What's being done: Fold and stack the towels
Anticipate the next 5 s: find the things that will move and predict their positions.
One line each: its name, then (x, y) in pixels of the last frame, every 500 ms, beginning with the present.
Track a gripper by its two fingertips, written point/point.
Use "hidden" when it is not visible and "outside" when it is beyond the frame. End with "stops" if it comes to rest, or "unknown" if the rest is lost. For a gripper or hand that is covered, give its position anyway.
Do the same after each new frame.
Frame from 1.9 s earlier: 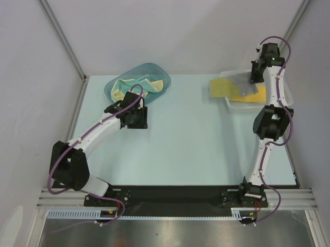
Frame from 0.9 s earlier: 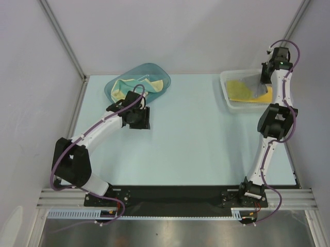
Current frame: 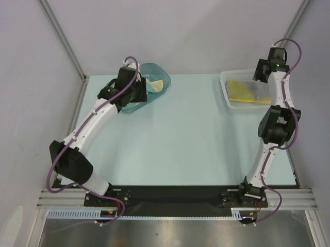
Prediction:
teal and pale yellow hippo towel: (136, 90) (137, 93) (137, 93) (138, 93) (141, 90) (147, 81) (162, 133) (168, 156) (168, 156) (170, 154) (181, 141)
robot's left gripper: (137, 97)/(146, 96) (125, 83)/(134, 82) (127, 87)/(136, 87) (130, 93)/(136, 93) (136, 79)/(136, 79) (130, 53)/(130, 53) (160, 132)/(162, 132) (144, 131)/(154, 131) (142, 150)/(151, 150) (144, 166)/(151, 165) (155, 144)/(155, 144)
robot's right gripper: (257, 80)/(269, 83) (207, 89)/(223, 91) (183, 100)/(198, 99) (182, 98)/(197, 98) (185, 96)/(200, 95) (196, 100)/(212, 99) (198, 123)/(212, 123) (183, 143)/(192, 143) (182, 148)/(193, 149) (183, 156)/(187, 157) (213, 122)/(213, 122)

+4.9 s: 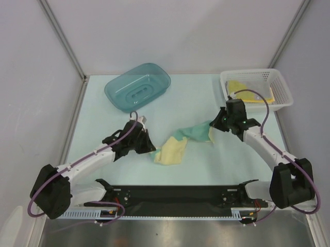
teal and pale yellow hippo towel: (181, 142) (178, 132) (181, 136) (184, 141) (187, 145) (187, 145) (187, 145) (186, 144) (185, 143) (185, 142) (184, 139)
robot's left gripper: (155, 149)/(155, 149) (146, 130)/(146, 130) (167, 136)/(167, 136) (181, 127)/(188, 128) (145, 128)/(153, 126) (145, 139)/(152, 136) (145, 138)/(152, 135) (144, 128)/(152, 126) (144, 126)/(151, 123) (143, 128)/(150, 126) (142, 129)/(150, 127)
robot's right gripper: (211, 124)/(211, 124) (218, 118)/(218, 118) (214, 135)/(223, 137) (200, 128)/(207, 128) (183, 129)/(189, 127) (179, 127)/(183, 126) (177, 132)/(181, 131) (176, 127)/(177, 127) (173, 125)/(176, 124) (175, 129)/(179, 128) (175, 129)/(175, 129)

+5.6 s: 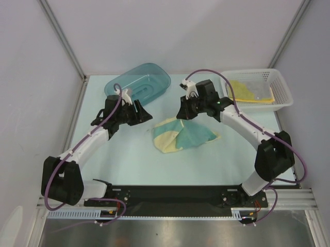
teal and pale yellow hippo towel: (183, 135) (184, 138) (187, 139) (189, 137) (189, 137) (188, 133) (183, 114) (187, 115) (194, 130) (187, 128) (183, 130)
robot's left gripper: (144, 119)/(152, 117) (146, 119)/(153, 117) (147, 126)/(155, 124) (155, 127)/(162, 125) (161, 125)/(166, 124) (160, 126)/(160, 126) (156, 100)/(156, 100) (158, 103)/(158, 103) (158, 92)/(158, 92) (165, 88)/(165, 88) (163, 95)/(163, 95)
robot's right gripper: (178, 117)/(178, 117) (185, 121)/(186, 121) (199, 126)/(199, 126) (200, 125)/(201, 125) (199, 124)/(201, 124) (199, 124)/(199, 124) (203, 95)/(203, 95) (235, 90)/(235, 90) (218, 77)/(218, 77) (200, 87)/(200, 87) (203, 92)/(203, 92)

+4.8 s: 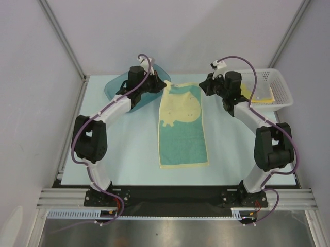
teal and pale yellow hippo towel: (183, 126) (183, 135) (183, 141) (183, 143) stops
robot's left gripper: (166, 85)/(166, 85) (161, 109)/(161, 109) (162, 132)/(162, 132) (154, 142)/(161, 141) (159, 141)/(168, 138) (161, 137)/(169, 137) (164, 138)/(167, 139) (165, 138)/(165, 138) (163, 148)/(163, 148) (164, 154)/(164, 154) (160, 158)/(164, 160)
robot's right gripper: (200, 84)/(200, 84) (206, 103)/(206, 103) (206, 128)/(206, 128) (205, 143)/(205, 143) (204, 144)/(204, 144) (204, 144)/(204, 144) (204, 144)/(204, 144) (205, 144)/(205, 144) (208, 143)/(208, 143) (208, 150)/(208, 150) (208, 151)/(211, 152)

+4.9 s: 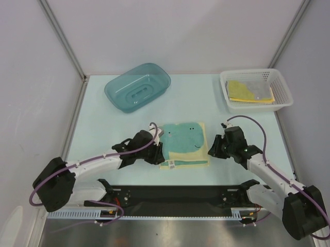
robot's left gripper: (160, 158)/(164, 160) (160, 160)/(166, 160) (161, 162)/(162, 162) (161, 162)/(161, 162) (161, 158)/(161, 158) (160, 158)/(160, 158) (158, 162)/(158, 162) (159, 169)/(159, 169) (159, 169)/(159, 169) (159, 169)/(159, 169) (163, 158)/(163, 158)
robot's right gripper: (208, 153)/(211, 153) (208, 151)/(212, 152) (208, 156)/(211, 157) (208, 156)/(208, 156) (207, 150)/(207, 150) (207, 152)/(207, 152) (207, 156)/(207, 156) (208, 163)/(208, 163) (206, 162)/(208, 163) (206, 161)/(206, 161) (206, 147)/(206, 147)

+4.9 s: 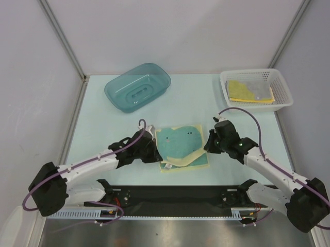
robot's left gripper: (162, 160)/(162, 160) (161, 172)/(161, 172) (159, 173)/(160, 173) (157, 146)/(163, 145) (156, 140)/(160, 139) (157, 131)/(162, 131) (155, 136)/(160, 135) (153, 130)/(161, 130) (154, 130)/(160, 132) (152, 131)/(157, 133) (156, 132)/(158, 133)
robot's right gripper: (205, 148)/(205, 148) (210, 162)/(210, 162) (210, 161)/(212, 162) (204, 156)/(205, 156) (205, 160)/(207, 161) (195, 126)/(195, 127) (198, 130)/(198, 130) (197, 119)/(201, 119) (197, 125)/(201, 124) (199, 128)/(199, 127) (199, 127)/(199, 127)

